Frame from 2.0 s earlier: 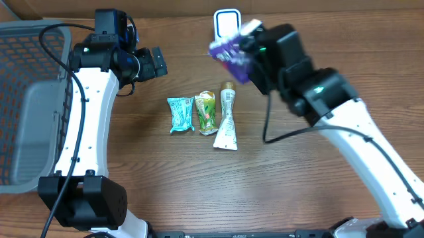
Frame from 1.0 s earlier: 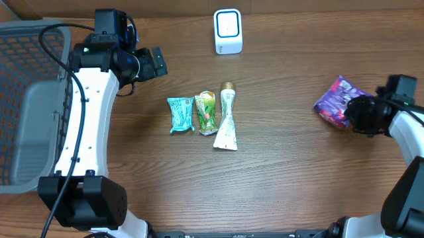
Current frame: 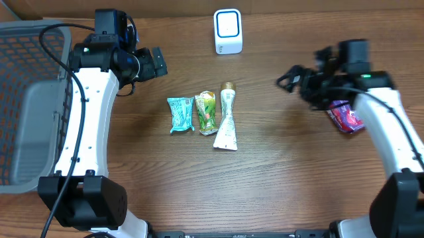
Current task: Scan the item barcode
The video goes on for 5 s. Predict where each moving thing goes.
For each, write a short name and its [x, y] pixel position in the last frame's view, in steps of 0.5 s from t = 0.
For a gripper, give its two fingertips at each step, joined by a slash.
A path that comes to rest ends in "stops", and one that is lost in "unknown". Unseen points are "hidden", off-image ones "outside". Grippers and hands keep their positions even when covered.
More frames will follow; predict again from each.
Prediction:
white tube with gold cap: [227, 117] [227, 117] [226, 117] [225, 118] [238, 118] [251, 118] [254, 120] [251, 123] [251, 120] [256, 111] [248, 122]
right gripper: [279, 81]/[290, 91] [238, 106]/[243, 110] [222, 114]/[233, 118] [223, 118]/[232, 122] [230, 124]/[243, 126] [242, 123]/[262, 127] [255, 111]/[273, 122] [238, 124]/[256, 136] [245, 130]/[259, 134] [249, 127]/[262, 124] [234, 133]/[246, 123]

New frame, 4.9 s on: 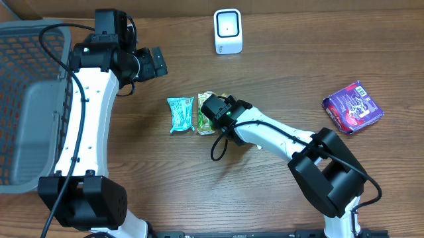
white tube with gold cap: [248, 122] [248, 122] [248, 122] [248, 122] [244, 122] [243, 113] [243, 79] [243, 56] [258, 26] [250, 15] [246, 22]
right gripper: [235, 137]/[246, 126] [229, 123]/[246, 116] [253, 119]/[263, 120] [243, 138]/[259, 136] [244, 135]/[257, 134] [244, 125]/[255, 125] [242, 98]/[250, 101] [243, 83]/[250, 87] [255, 56]/[260, 59] [252, 35]/[258, 36] [252, 38]/[258, 37]

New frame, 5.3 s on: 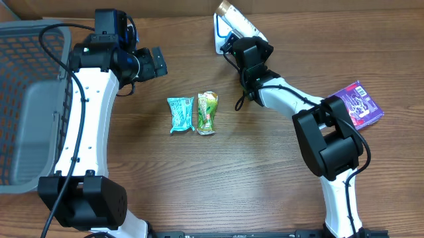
purple packet: [352, 107] [352, 107] [352, 107] [358, 112] [361, 115] stops
white tube with gold cap: [243, 26] [225, 43] [299, 71] [325, 92] [329, 100] [329, 104] stops
green snack packet: [207, 113] [207, 113] [207, 113] [207, 113] [207, 113] [207, 113] [209, 112] [213, 110] [217, 109] stops
right gripper: [252, 40]/[258, 37] [232, 57]/[239, 54] [284, 90]/[293, 93] [305, 97]/[317, 107] [274, 97]/[284, 105] [230, 101]/[237, 107] [218, 110]/[222, 118] [223, 114]/[226, 121] [231, 108]/[234, 116] [213, 93]/[222, 102] [213, 109]/[222, 118]

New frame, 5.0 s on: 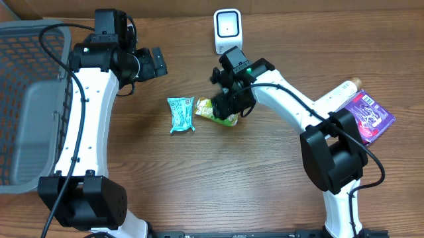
green snack packet: [217, 112] [218, 113] [219, 114] [216, 117] [219, 119] [227, 115] [229, 111] [232, 108] [227, 114] [220, 120] [214, 124]
right gripper: [213, 109]/[222, 118] [214, 116]/[225, 122] [214, 122]/[228, 126] [214, 125]/[225, 126] [219, 122]/[226, 124] [225, 118]/[232, 123] [227, 119]/[235, 120] [229, 120]/[238, 118] [226, 123]/[235, 121] [222, 126]/[231, 125] [220, 128]/[229, 129]

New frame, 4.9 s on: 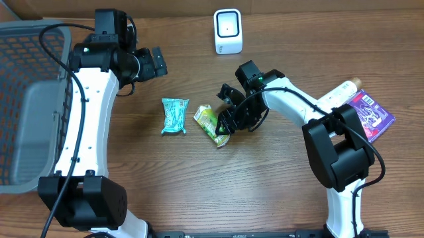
green snack packet: [211, 126] [226, 118] [224, 120] [224, 120] [224, 120] [224, 120] [224, 120] [218, 123] [214, 125] [208, 128] [213, 128]
right gripper: [217, 132]/[227, 132] [231, 111]/[238, 117] [213, 118]/[225, 124] [207, 130]/[221, 132] [212, 131]/[226, 132] [226, 101]/[233, 109] [223, 116]/[233, 115] [220, 118]/[229, 118] [214, 121]/[224, 119] [203, 127]/[215, 125] [206, 127]/[217, 126]

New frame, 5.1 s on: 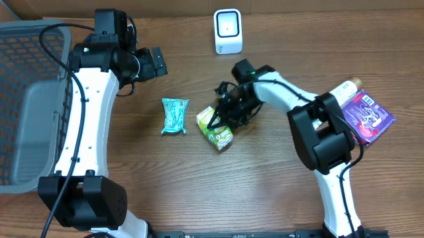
green snack packet: [215, 128] [221, 101] [235, 71] [249, 40] [240, 31] hidden [224, 18] [221, 22] [220, 25] [225, 25] [215, 28]
right gripper: [208, 127]/[219, 126] [214, 97]/[223, 100] [227, 68]/[236, 71] [240, 38]/[249, 42] [233, 31]/[242, 36] [224, 19]/[231, 21] [220, 22]/[227, 21] [217, 26]/[225, 25] [217, 29]/[225, 28] [223, 29]/[230, 27] [213, 32]/[221, 31]

